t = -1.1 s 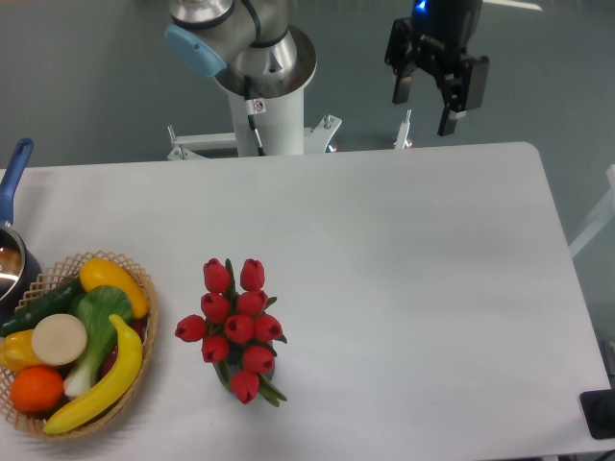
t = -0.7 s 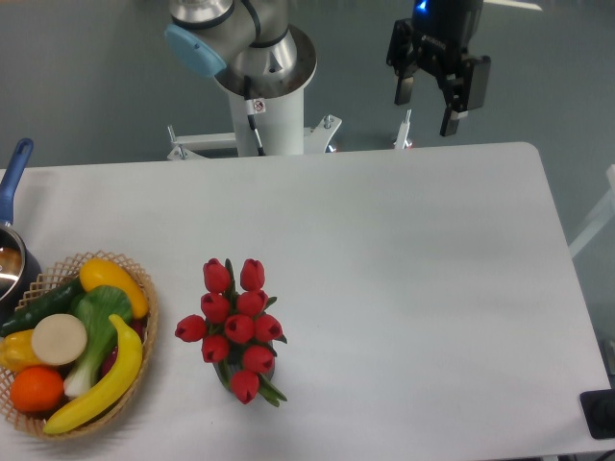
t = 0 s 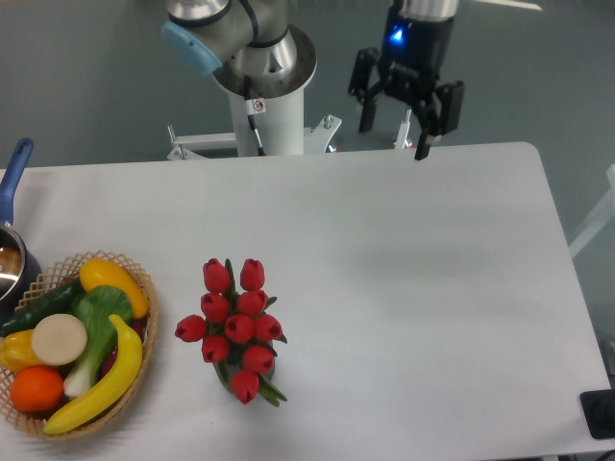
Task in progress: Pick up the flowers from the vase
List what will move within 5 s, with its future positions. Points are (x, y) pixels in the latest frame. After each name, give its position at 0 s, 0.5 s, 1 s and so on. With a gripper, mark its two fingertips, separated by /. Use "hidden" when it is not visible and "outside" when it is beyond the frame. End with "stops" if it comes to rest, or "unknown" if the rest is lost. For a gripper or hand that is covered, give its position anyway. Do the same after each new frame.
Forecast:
gripper: (414, 159)/(362, 133) (377, 193)/(317, 171) (351, 229)/(296, 202) (322, 283)/(273, 244) (317, 310)/(270, 269) (295, 335)/(252, 291) (281, 344)/(241, 298) (265, 342)/(227, 296) (252, 345)/(216, 297) (251, 345)/(215, 298) (249, 348)/(213, 300)

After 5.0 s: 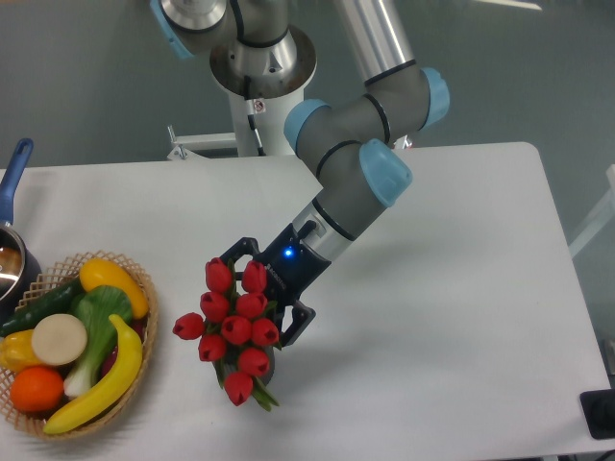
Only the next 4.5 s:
red tulip bouquet: (234, 329) (222, 326) (216, 322) (217, 321) (217, 313) (219, 293) (226, 275) (242, 268) (259, 261) (270, 256)
gripper: (249, 348)/(213, 300) (245, 347)/(209, 299) (231, 341)/(210, 312) (234, 337)/(216, 314) (226, 332)/(209, 310) (230, 308)/(210, 286) (228, 301)/(207, 277) (251, 296)/(226, 272) (254, 291)/(226, 266) (283, 290)/(254, 266)

